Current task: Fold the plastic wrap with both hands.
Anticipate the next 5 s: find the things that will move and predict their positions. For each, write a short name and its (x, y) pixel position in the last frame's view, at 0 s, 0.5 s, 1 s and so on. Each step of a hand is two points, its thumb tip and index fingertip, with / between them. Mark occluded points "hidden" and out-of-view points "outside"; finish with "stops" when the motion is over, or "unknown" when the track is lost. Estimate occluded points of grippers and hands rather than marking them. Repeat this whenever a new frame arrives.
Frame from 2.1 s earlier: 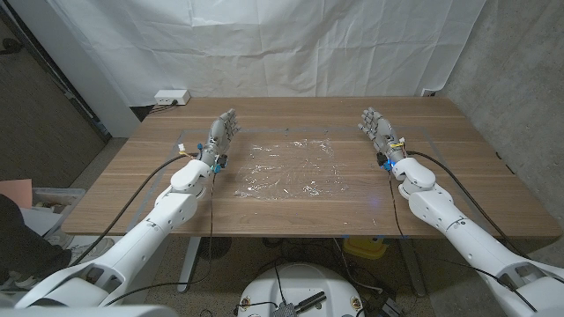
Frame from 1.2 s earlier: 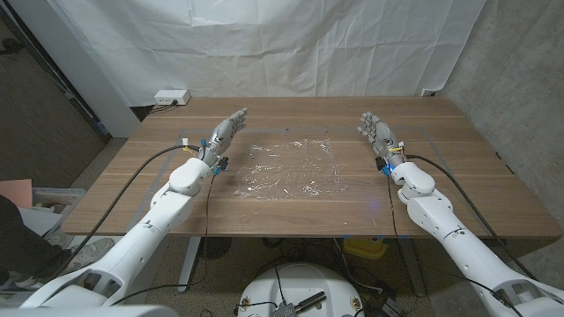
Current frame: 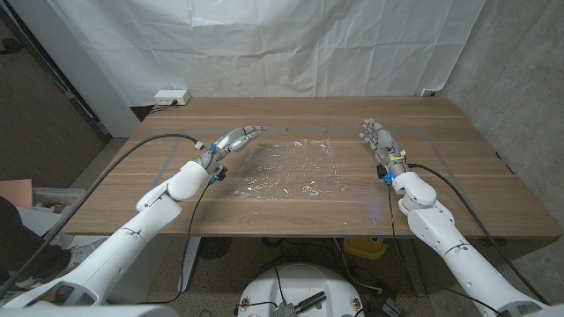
left robot hand: (257, 134)/(266, 128) (259, 142)/(261, 136) (258, 149)/(262, 143) (258, 158)/(263, 149) (256, 164)/(263, 156) (258, 165)/(265, 157) (258, 164)/(265, 157) (262, 163)/(266, 156) stops
right robot hand: (375, 132)/(370, 119) (374, 132)/(369, 120) (373, 132)/(367, 120) (372, 133)/(366, 121) (370, 135)/(364, 124) (365, 138)/(358, 129) (360, 138)/(351, 132) (354, 139)/(345, 135) (351, 141)/(343, 138) (347, 143)/(342, 141) (340, 142)/(333, 142)

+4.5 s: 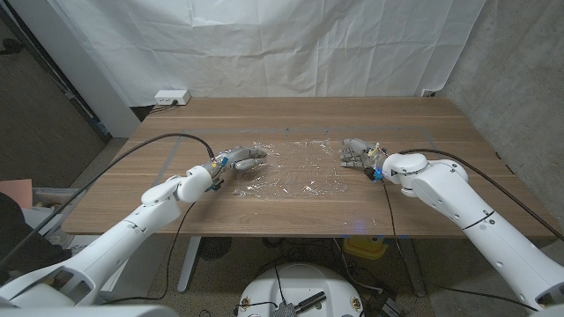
right robot hand: (347, 143)/(342, 141) (340, 142)/(333, 142) (333, 141)/(324, 144) (334, 141)/(327, 145) (335, 139)/(333, 145) (333, 137)/(334, 144) (328, 135)/(333, 142) (322, 135)/(330, 141) (319, 138)/(327, 141) (318, 140)/(325, 143) (316, 143)/(323, 144)

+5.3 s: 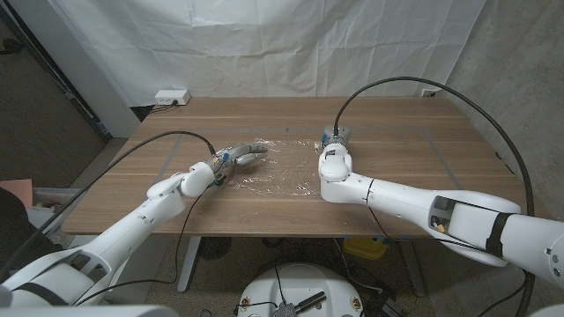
clear plastic wrap: (285, 168) (285, 167) (283, 167) (281, 167) (278, 166) (274, 164) (271, 163) (267, 162) (264, 162) stops
right robot hand: (316, 144)/(322, 145) (317, 139)/(321, 142) (307, 138)/(308, 138) (296, 137)/(296, 135) (284, 136)/(283, 133) (277, 132)/(276, 129) (269, 131)/(268, 128) (260, 130)/(258, 128) (255, 131)/(254, 129) stops

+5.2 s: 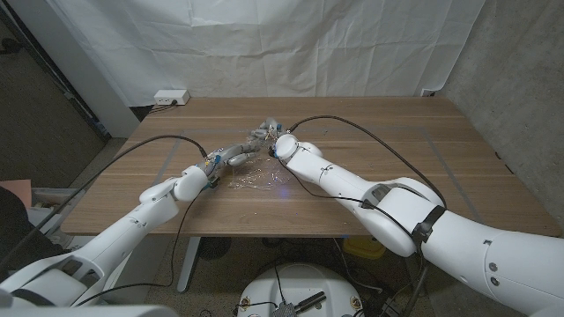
left robot hand: (252, 154)/(261, 147) (247, 145)/(254, 137) (240, 129)/(241, 119) (233, 115)/(232, 104) (225, 102)/(225, 90) (218, 90)/(219, 77) (215, 89)/(215, 75) stops
right robot hand: (251, 135)/(252, 132) (251, 135)/(253, 132) (250, 135)/(251, 133) (246, 137)/(248, 134) (242, 140)/(244, 136) (238, 142)/(241, 137) (231, 137)/(241, 137) (223, 136)/(240, 136) (226, 134)/(240, 131) (226, 131)/(241, 125) (221, 127)/(241, 123)

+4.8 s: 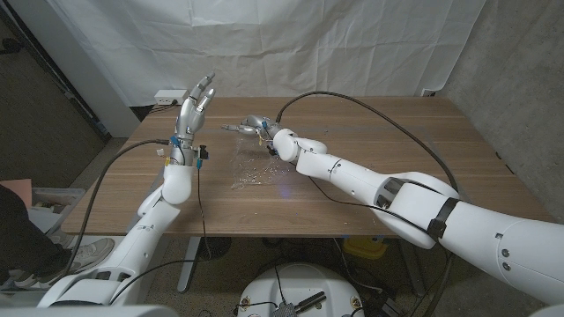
left robot hand: (214, 88)/(214, 73) (213, 87)/(214, 71) (216, 86)/(218, 71) (216, 87)/(225, 79) (215, 88)/(225, 82) (214, 89)/(225, 85) (212, 90)/(225, 87) (218, 89)/(230, 85) stops
right robot hand: (221, 128)/(241, 123) (219, 127)/(240, 122) (234, 125)/(250, 120) (248, 126)/(264, 120) (256, 131)/(273, 127) (265, 137)/(282, 135) (274, 143)/(292, 143) (267, 157)/(286, 153) (264, 163)/(283, 156) (266, 159)/(283, 148) (268, 155)/(282, 140)

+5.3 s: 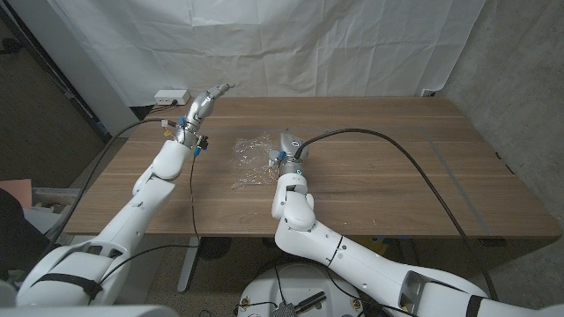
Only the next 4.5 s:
left robot hand: (220, 89)/(234, 85) (218, 88)/(234, 83) (217, 88)/(233, 82) (215, 88)/(232, 81) (214, 88)/(231, 80) (215, 85)/(232, 77) (216, 83)/(233, 74) (218, 84)/(235, 76) (221, 85)/(238, 77) (224, 84)/(241, 76)
right robot hand: (270, 153)/(282, 136) (264, 151)/(279, 136) (260, 151)/(275, 136) (257, 152)/(271, 137) (254, 153)/(267, 138) (262, 156)/(277, 145) (270, 158)/(287, 151) (271, 157)/(287, 149) (275, 156)/(287, 147) (274, 153)/(283, 147)

